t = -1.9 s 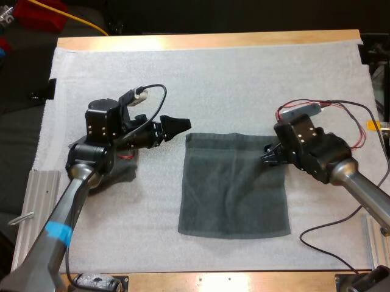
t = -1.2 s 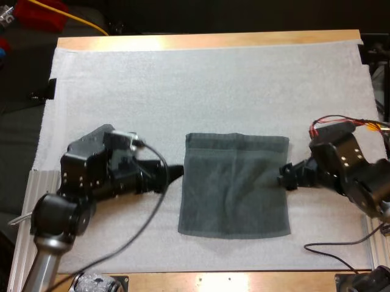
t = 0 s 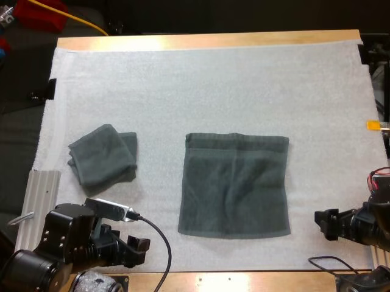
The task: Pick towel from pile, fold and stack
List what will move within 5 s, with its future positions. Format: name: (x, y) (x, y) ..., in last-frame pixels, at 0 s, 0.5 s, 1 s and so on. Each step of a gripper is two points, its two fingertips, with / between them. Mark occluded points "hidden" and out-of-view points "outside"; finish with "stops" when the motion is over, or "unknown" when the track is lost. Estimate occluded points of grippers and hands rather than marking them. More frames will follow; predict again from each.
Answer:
robot's left gripper: (122, 235)/(150, 237) (123, 239)/(151, 241) (124, 239)/(152, 241) (124, 239)/(152, 241) (125, 238)/(152, 240) (126, 239)/(153, 240) (128, 237)/(155, 239) (148, 223)/(172, 224) (161, 212)/(183, 211) (165, 216)/(187, 213) (170, 220)/(191, 216)
robot's right gripper: (317, 218)/(357, 204) (297, 229)/(331, 218) (278, 231)/(306, 227) (271, 225)/(295, 228) (269, 221)/(291, 226) (271, 221)/(287, 225) (280, 223)/(280, 223) stops

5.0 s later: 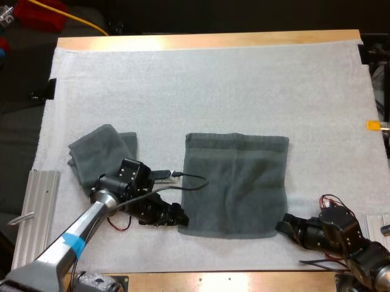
dark gray towel: (235, 186) (235, 186) (235, 186) (235, 185) (238, 187) (240, 189) (239, 188) (238, 186) (239, 183) (239, 180) (239, 178)
robot's left gripper: (170, 220)/(191, 216) (179, 223)/(199, 216) (189, 230)/(208, 227) (195, 231)/(195, 231) (197, 217)/(198, 217) (200, 237)/(201, 237) (200, 226)/(200, 226) (204, 202)/(204, 202) (209, 188)/(209, 188) (204, 179)/(204, 179) (201, 169)/(201, 169)
robot's right gripper: (280, 223)/(280, 223) (279, 223)/(280, 224) (279, 224)/(280, 224) (279, 225)/(279, 225) (292, 212)/(293, 212) (300, 223)/(300, 223) (292, 221)/(293, 221) (270, 190)/(270, 190) (283, 172)/(284, 172) (279, 167)/(280, 167) (287, 159)/(288, 159)

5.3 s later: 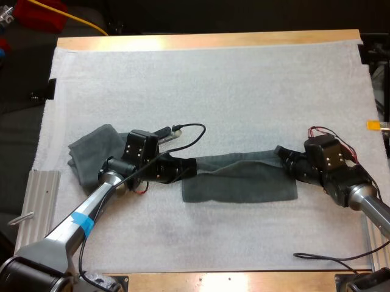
robot's left gripper: (198, 168)/(199, 168) (189, 172)/(207, 162) (192, 169)/(210, 161) (187, 159)/(204, 156) (164, 176)/(185, 178) (140, 193)/(165, 197) (139, 195)/(165, 198) (141, 195)/(166, 199) stops
robot's right gripper: (288, 159)/(289, 159) (282, 154)/(295, 158) (274, 148)/(301, 151) (282, 155)/(310, 152) (291, 172)/(321, 166) (295, 181)/(325, 174) (299, 179)/(330, 171) (289, 176)/(317, 169) (294, 165)/(316, 165) (286, 171)/(304, 173) (271, 174)/(288, 175)

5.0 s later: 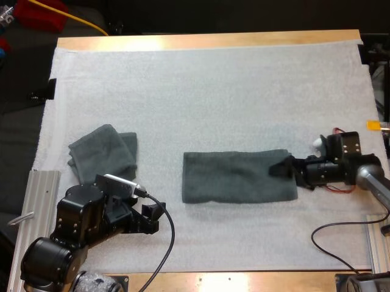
dark gray towel: (239, 177) (250, 175) (260, 173) (274, 170) (277, 169) (263, 171) (258, 171) (255, 172) (253, 171) stops
robot's left gripper: (141, 198)/(166, 201) (141, 198)/(166, 201) (146, 201)/(170, 205) (147, 201)/(171, 205) (147, 201)/(171, 206) stops
robot's right gripper: (271, 174)/(288, 175) (272, 176)/(282, 177) (289, 174)/(290, 174) (320, 159)/(321, 159) (311, 161)/(312, 161) (266, 167)/(268, 166) (253, 168)/(255, 168) (245, 170)/(246, 170) (222, 168)/(240, 167) (215, 175)/(232, 173) (229, 165)/(249, 159)

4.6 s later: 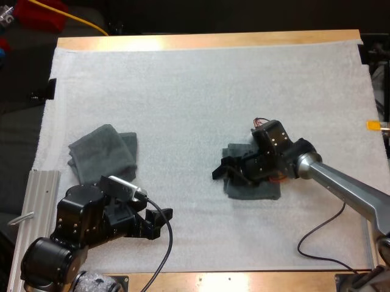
robot's left gripper: (150, 203)/(173, 208) (150, 203)/(173, 208) (150, 203)/(173, 208) (150, 202)/(173, 207) (166, 185)/(187, 186) (185, 171)/(204, 167) (213, 177)/(233, 173) (226, 170)/(246, 166) (229, 180)/(249, 173) (242, 184)/(263, 177) (252, 185)/(262, 181)
robot's right gripper: (215, 174)/(232, 172) (233, 167)/(253, 160) (252, 169)/(276, 159) (269, 172)/(296, 161) (269, 173)/(301, 160) (269, 174)/(301, 161) (270, 175)/(302, 162) (272, 180)/(304, 168) stops

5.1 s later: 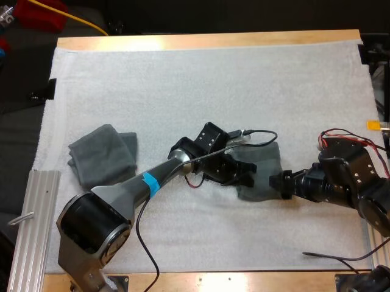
dark gray towel: (257, 172) (247, 175) (221, 164) (203, 148) (186, 133) (169, 117) (129, 122) (117, 129) (109, 136) (107, 143) (105, 151)
robot's left gripper: (254, 184)/(259, 182) (243, 183)/(244, 183) (217, 169)/(218, 169) (199, 159)/(200, 159) (195, 133)/(196, 133) (169, 115)/(170, 115) (128, 119)/(129, 119) (122, 129)/(123, 129) (110, 138)/(111, 137) (98, 155)/(102, 154) (71, 165)/(97, 157)
robot's right gripper: (273, 181)/(305, 168) (264, 183)/(293, 169) (255, 179)/(282, 164) stops

